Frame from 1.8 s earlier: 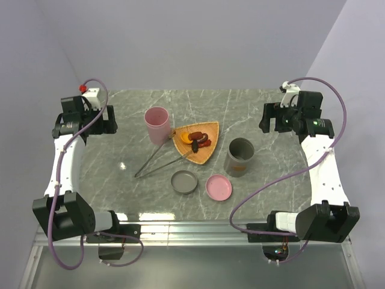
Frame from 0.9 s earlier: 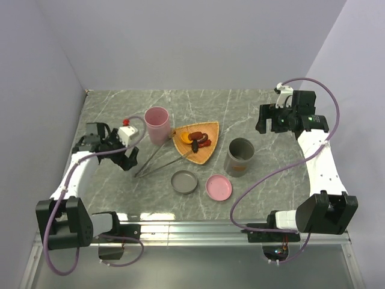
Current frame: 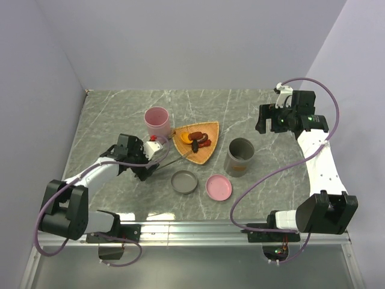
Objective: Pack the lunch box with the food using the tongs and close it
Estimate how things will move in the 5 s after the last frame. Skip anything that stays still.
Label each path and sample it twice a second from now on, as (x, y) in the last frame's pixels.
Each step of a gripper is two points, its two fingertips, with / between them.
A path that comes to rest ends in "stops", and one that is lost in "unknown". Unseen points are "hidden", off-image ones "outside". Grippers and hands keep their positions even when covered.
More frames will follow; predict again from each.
metal tongs: (162, 157) (162, 157) (162, 157) (161, 155) (159, 153) (161, 146) (167, 136) (172, 135) stops
robot's left gripper: (140, 159)/(151, 174) (146, 158)/(157, 173) (149, 156)/(160, 171) (152, 155)/(162, 169) (151, 161)/(158, 170) (152, 145)/(161, 155) (163, 143)/(167, 148) (168, 138)/(173, 143) (168, 140)/(173, 145) (167, 136)/(173, 142) (166, 136)/(172, 143)

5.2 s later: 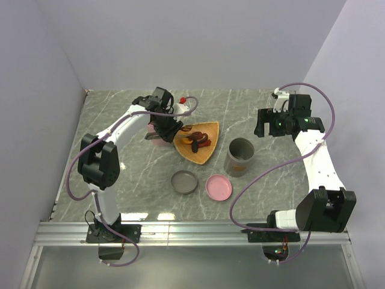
metal tongs: (172, 134) (173, 134) (173, 134) (174, 135) (174, 134) (178, 126) (194, 128) (205, 133) (211, 138) (215, 141) (199, 133)
reddish-brown meat piece: (195, 136) (195, 136) (195, 135) (196, 135) (196, 133) (202, 123) (224, 123) hidden hidden hidden hidden
robot's left gripper: (167, 135)/(172, 142) (168, 136)/(173, 143) (168, 139)/(173, 145) (170, 138)/(173, 143) (171, 137)/(174, 141) (175, 131)/(178, 134) (189, 127)/(191, 132) (207, 143)/(208, 147) (209, 145)/(211, 149) (209, 142)/(213, 150) (194, 129)/(198, 138)
robot's right gripper: (255, 132)/(274, 130) (255, 132)/(274, 130) (255, 132)/(274, 130) (255, 132)/(274, 130) (255, 132)/(274, 130) (255, 129)/(274, 128) (263, 114)/(282, 116) (266, 114)/(284, 118) (268, 114)/(286, 118) stops

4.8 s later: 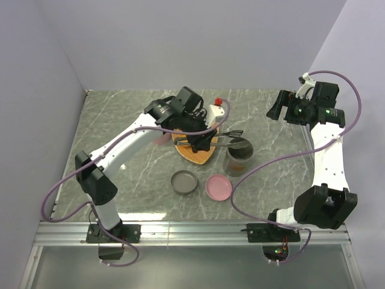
metal tongs: (212, 140) (179, 124) (179, 133) (180, 137) (181, 139) (182, 141) (183, 143) (184, 140) (190, 123) (206, 132) (216, 141)
red sausage piece: hidden (205, 144) (205, 144) (205, 144) (205, 144) (205, 144) (205, 143) (207, 139) (217, 121) (235, 131) (243, 145)
robot's left gripper: (206, 140)/(209, 149) (174, 126)/(178, 134) (175, 134)/(178, 141) (176, 138)/(178, 144) (176, 139)/(178, 146) (178, 141)/(180, 147) (177, 146)/(179, 151) (177, 143)/(179, 147) (181, 124)/(183, 129) (209, 140)/(210, 145) (210, 143)/(213, 150)

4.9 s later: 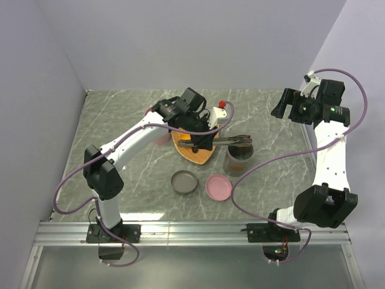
metal tongs: (217, 142) (211, 135) (195, 135) (182, 136) (182, 139) (182, 140) (182, 136) (186, 125) (205, 132) (212, 139) (212, 143)
red sausage piece: (244, 143) (239, 158) stops
curved dark red octopus tentacle: hidden hidden hidden (203, 138) (203, 138) (203, 138) (203, 135) (210, 121) (236, 127) (243, 137) (243, 143)
robot's left gripper: (211, 144)/(212, 149) (204, 136)/(207, 144) (181, 130)/(185, 137) (177, 139)/(181, 145) (176, 142)/(180, 147) (177, 143)/(180, 147) (177, 140)/(180, 143) (181, 129)/(183, 133) (204, 134)/(206, 139) (209, 145)/(210, 150) (208, 144)/(211, 152)

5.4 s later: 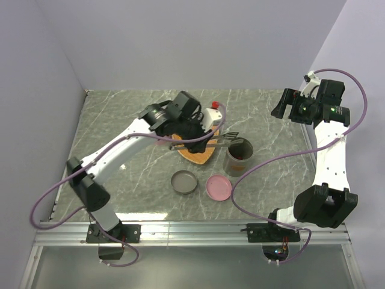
metal tongs: (208, 141) (194, 148) (184, 156) (184, 157) (185, 156) (185, 148) (193, 138) (203, 141) (212, 149) (209, 142) (194, 133)
black sea cucumber piece: hidden hidden (194, 145) (194, 145) (194, 145) (196, 134) (216, 122) (231, 129) (243, 141) hidden hidden
robot's left gripper: (201, 143)/(204, 151) (174, 163)/(182, 167) (176, 162)/(185, 164) (178, 162)/(188, 164) (181, 163)/(188, 165) (181, 155)/(187, 156) (188, 141)/(194, 144) (204, 148)/(207, 153) (209, 153)/(213, 158) (207, 149)/(214, 158) (179, 131)/(186, 138)

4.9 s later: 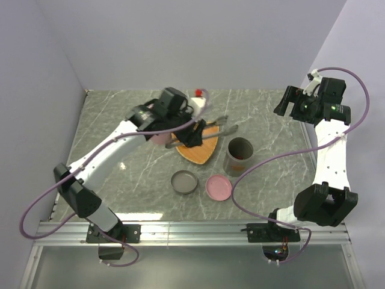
metal tongs: (203, 132) (170, 133) (164, 136) (163, 139) (163, 140) (164, 141) (164, 136) (139, 115) (128, 120) (129, 123) (131, 119)
round orange food piece: hidden (185, 140) (185, 140) (185, 140) (185, 140) (186, 140) (188, 134) (168, 102) (156, 111) (158, 123) hidden
robot's left gripper: (195, 135)/(202, 143) (162, 137)/(170, 143) (158, 141)/(166, 145) (157, 144)/(164, 147) (158, 146)/(165, 149) (160, 146)/(166, 148) (164, 142)/(167, 143) (140, 121)/(144, 122) (129, 127)/(132, 128) (127, 130)/(135, 131) (131, 123)/(136, 127)

